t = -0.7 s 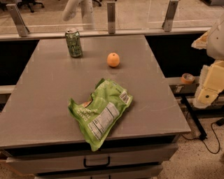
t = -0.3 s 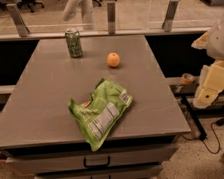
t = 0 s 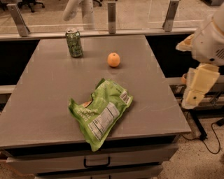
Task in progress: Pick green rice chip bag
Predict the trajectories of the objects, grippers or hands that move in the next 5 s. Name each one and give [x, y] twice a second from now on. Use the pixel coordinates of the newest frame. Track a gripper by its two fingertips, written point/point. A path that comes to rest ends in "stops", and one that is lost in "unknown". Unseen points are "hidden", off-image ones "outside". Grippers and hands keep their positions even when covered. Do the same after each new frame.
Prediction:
green rice chip bag: [100, 111] [100, 111] [100, 111] [100, 111] [100, 111] [100, 111] [100, 111] [99, 111] [98, 111] [96, 108] [88, 103]
robot gripper with yellow fingers: [176, 48]/[186, 107] [143, 62]/[171, 122] [126, 68]/[163, 127] [118, 69]/[157, 128] [103, 77]/[144, 135] [86, 86]/[127, 140] [73, 93]/[108, 135] [79, 105]/[101, 132] [80, 107]/[99, 130] [81, 106]/[95, 125] [77, 100]/[87, 116]

